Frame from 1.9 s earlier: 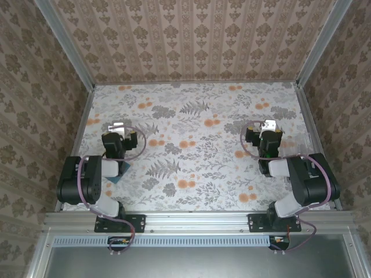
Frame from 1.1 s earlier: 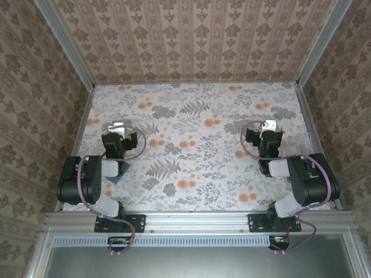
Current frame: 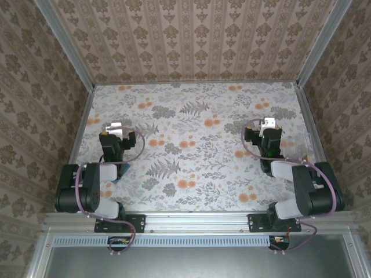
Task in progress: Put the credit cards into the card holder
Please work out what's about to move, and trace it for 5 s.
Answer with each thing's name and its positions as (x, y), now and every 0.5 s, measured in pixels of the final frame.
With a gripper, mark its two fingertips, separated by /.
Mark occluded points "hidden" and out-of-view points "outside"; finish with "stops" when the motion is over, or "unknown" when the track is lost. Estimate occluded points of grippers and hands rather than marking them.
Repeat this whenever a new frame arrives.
teal card holder wallet: (118, 170) (118, 170) (118, 170) (117, 170) (132, 162) (167, 160) (168, 160) (168, 160) (178, 162) (198, 167) (198, 167)
robot's left gripper: (108, 132)/(129, 131) (94, 133)/(114, 124) (104, 161)/(120, 147) (114, 165)/(128, 151) (130, 156)/(145, 145) (172, 153)/(187, 153) (158, 146)/(174, 144) (136, 163)/(152, 154) (137, 165)/(152, 156) (157, 160)/(172, 154) (175, 166)/(188, 161)
robot's right gripper: (251, 127)/(271, 128) (244, 120)/(262, 124) (222, 134)/(237, 138) (212, 143)/(227, 147) (212, 143)/(228, 148) (217, 145)/(230, 149) (207, 145)/(214, 147) (169, 149)/(176, 149) (168, 156)/(175, 156) (198, 162)/(204, 165) (206, 161)/(211, 163)

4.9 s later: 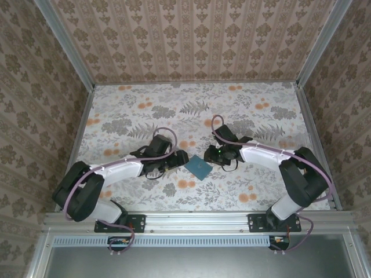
robot's left gripper: (172, 165)/(186, 159) (184, 165)/(197, 160) (191, 160)/(202, 154) (187, 164)/(196, 160) (189, 165)/(195, 162) (192, 163)/(195, 161) (196, 161)/(196, 161) (196, 161)/(196, 161) (194, 162)/(194, 162) stops
robot's right gripper: (206, 159)/(211, 161) (205, 166)/(210, 167) (205, 168)/(210, 169) (207, 164)/(210, 165) (206, 166)/(209, 167) (207, 167)/(210, 168) (206, 165)/(212, 166) (201, 165)/(209, 165) (205, 164)/(206, 164) (217, 163)/(219, 163) (219, 165)/(224, 165)

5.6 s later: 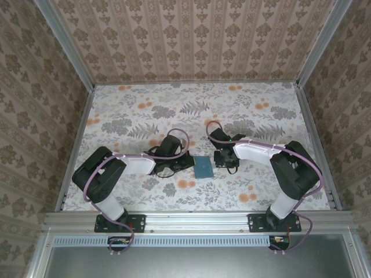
clear plastic box of cards: (296, 158) (296, 158) (296, 158) (296, 158) (296, 158) (288, 156) (284, 155) (272, 152) (260, 148) (242, 145) (238, 144)
orange credit card: hidden (306, 166) (306, 166) (306, 166) (306, 166) (299, 162) (294, 161) (281, 157) (267, 153) (251, 148) (247, 147)
robot's left gripper: (193, 163)/(193, 163) (192, 163)/(193, 163) (184, 161)/(195, 159) (183, 157)/(196, 155) (183, 156)/(196, 154) stops
robot's right gripper: (221, 164)/(227, 164) (222, 159)/(230, 160) (270, 135)/(282, 142) (312, 138)/(325, 155) (309, 144)/(317, 162) (303, 142)/(311, 158) (299, 144)/(308, 162) (286, 142)/(294, 158) (263, 137)/(273, 150) (241, 128)/(251, 138) (247, 131)/(257, 138)

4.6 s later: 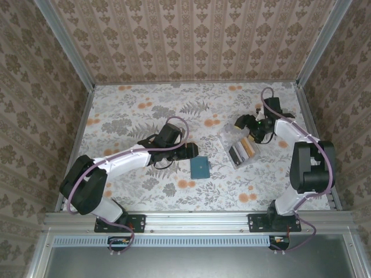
clear plastic box of cards: (238, 144) (238, 144) (238, 144) (238, 144) (238, 144) (237, 143) (232, 134) (218, 127) (214, 127) stops
orange credit card: (247, 147) (247, 147) (247, 147) (247, 147) (247, 147) (246, 146) (237, 139) (224, 131) (221, 130) stops
robot's left gripper: (182, 154)/(196, 152) (181, 154)/(195, 152) (181, 155)/(194, 152) (181, 155)/(194, 152) (181, 155)/(194, 152) (181, 155)/(194, 152) (181, 155)/(194, 152) (179, 155)/(192, 152) (177, 153)/(190, 150) (177, 142)/(191, 139) (177, 145)/(191, 141)
robot's right gripper: (236, 126)/(247, 136) (249, 133)/(257, 140) (252, 139)/(259, 143) (252, 141)/(257, 143) (251, 142)/(257, 144) (252, 144)/(255, 145) (245, 138)/(247, 138) (230, 128)/(231, 128) (228, 127)/(229, 127) (227, 128)/(230, 128) (224, 118)/(240, 118)

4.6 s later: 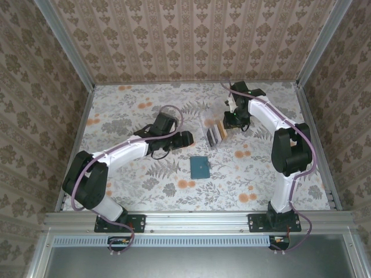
orange credit card: (221, 130) (221, 130) (221, 130) (221, 130) (221, 130) (221, 131) (222, 131) (225, 131) (227, 130) (226, 128) (214, 134)
robot's left gripper: (177, 144)/(190, 141) (177, 144)/(191, 139) (164, 132)/(181, 126) (171, 138)/(186, 131) (177, 138)/(191, 132) (177, 139)/(192, 133) (178, 139)/(192, 132) stops
robot's right gripper: (227, 128)/(232, 128) (222, 116)/(242, 116) (223, 111)/(241, 113) (221, 126)/(233, 124) (221, 128)/(233, 125) (221, 129)/(233, 125) (222, 126)/(231, 123) (224, 123)/(229, 122) (224, 122)/(226, 122) (224, 121)/(224, 121) (215, 127)/(215, 127)

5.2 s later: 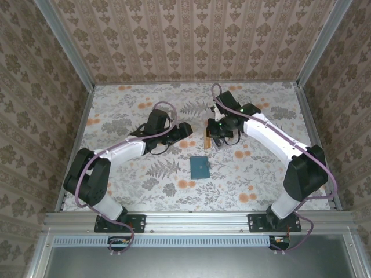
orange credit card: (207, 138) (207, 145) (208, 152) (208, 159) (211, 164) (213, 166) (213, 166) stops
robot's left gripper: (181, 137)/(191, 131) (178, 136)/(186, 130) (169, 142)/(178, 136) (169, 141)/(177, 136) (169, 142)/(177, 136) (169, 142)/(178, 136) (169, 143)/(178, 137) (175, 148)/(190, 144) (184, 157)/(204, 160) (189, 162)/(208, 166) (186, 162)/(205, 167)
robot's right gripper: (209, 135)/(209, 135) (202, 144)/(202, 144) (205, 157)/(206, 157) (209, 158)/(210, 158) (210, 161)/(212, 160) (212, 163)/(215, 163) (214, 164)/(214, 163) (216, 164)/(216, 164) (217, 165)/(217, 165) stops

